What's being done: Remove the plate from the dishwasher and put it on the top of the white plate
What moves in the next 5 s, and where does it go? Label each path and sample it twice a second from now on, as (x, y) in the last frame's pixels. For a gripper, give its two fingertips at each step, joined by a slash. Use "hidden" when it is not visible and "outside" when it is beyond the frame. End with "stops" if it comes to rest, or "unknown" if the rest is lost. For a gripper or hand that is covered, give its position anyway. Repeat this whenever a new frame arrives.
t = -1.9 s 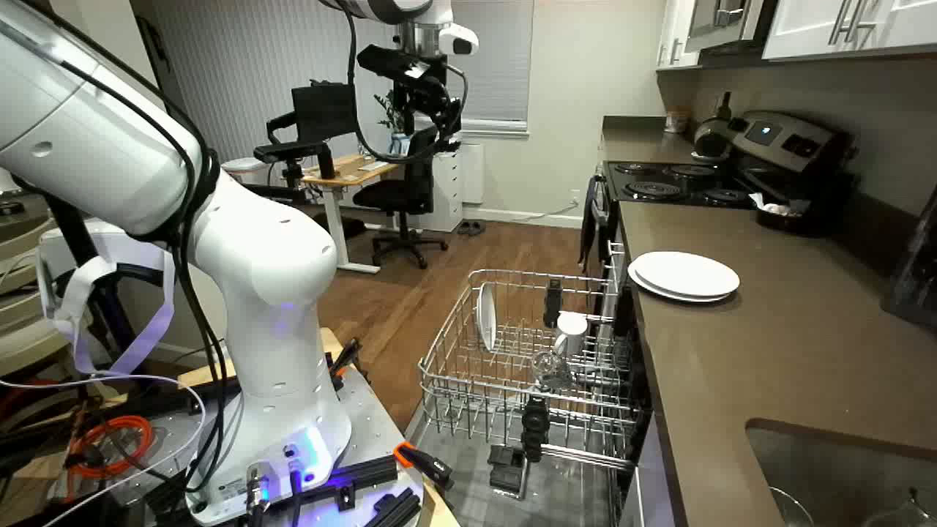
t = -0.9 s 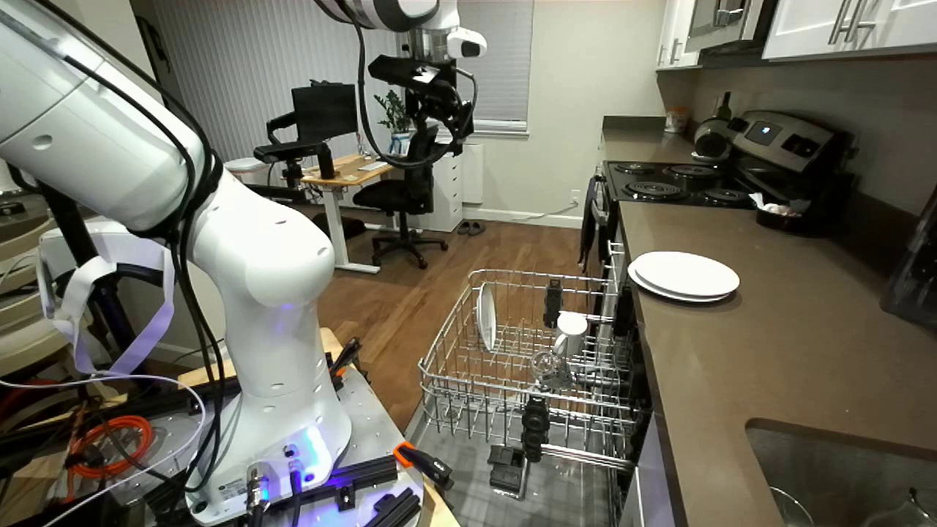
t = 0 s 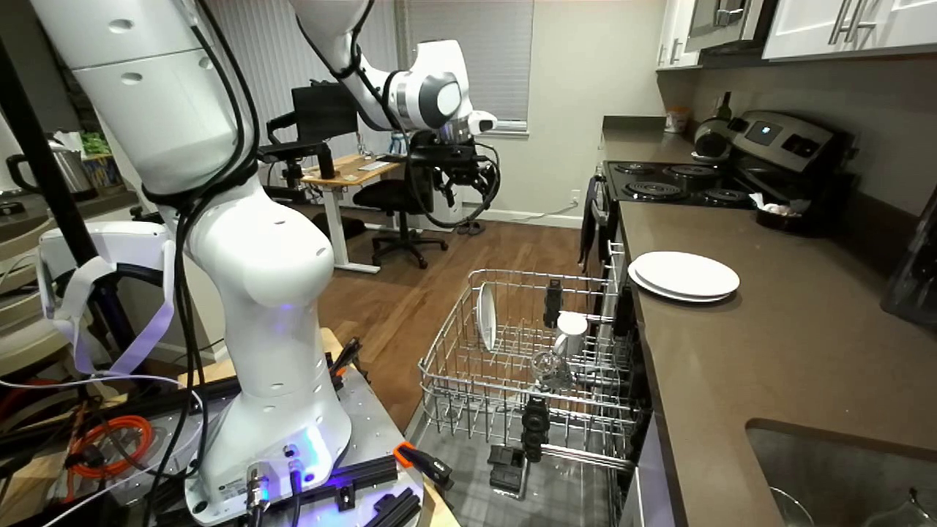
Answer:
white plate: (486, 316) (486, 316) (486, 316) (486, 316) (486, 316) (486, 316) (486, 316) (485, 314) (489, 300) (493, 283) (505, 271)
gripper: (486, 209)/(453, 206) (499, 229)/(467, 227) (500, 234)/(468, 232) (500, 261)/(469, 259) (496, 283)/(468, 277) (495, 294)/(480, 290) (483, 295)/(481, 294) (483, 293)/(481, 292) (488, 277)/(486, 276) (489, 257)/(487, 257) (498, 247)/(495, 247)

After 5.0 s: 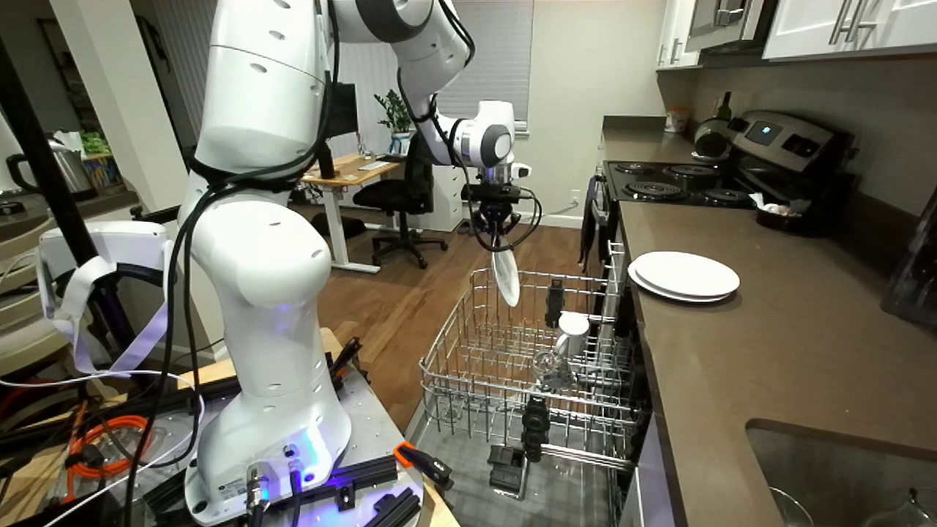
white plate: (505, 271) (528, 257) (546, 234) (565, 221) (589, 216) (617, 215) (642, 223) (662, 235) (680, 244) (687, 251) (687, 256)
gripper: (498, 247)/(495, 247) (516, 236)/(514, 236) (527, 213)/(525, 214) (543, 204)/(541, 205) (564, 196)/(562, 198) (589, 190)/(587, 191) (616, 208)/(613, 210) (634, 217)/(632, 219) (651, 225)/(649, 226) (660, 236)/(658, 238) (657, 239)/(655, 241)

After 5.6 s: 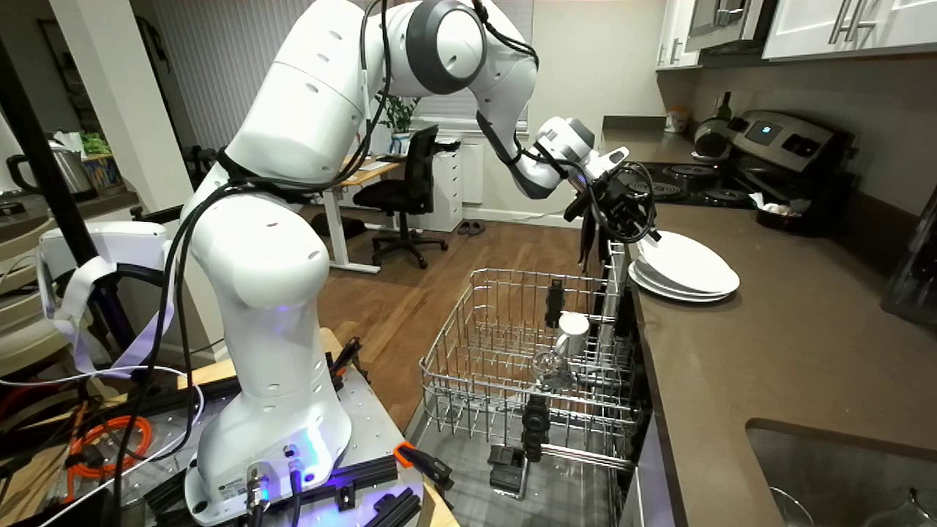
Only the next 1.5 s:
gripper: (660, 240)/(651, 245) (649, 249)/(637, 255) (653, 248)/(637, 255) (633, 223)/(602, 229)

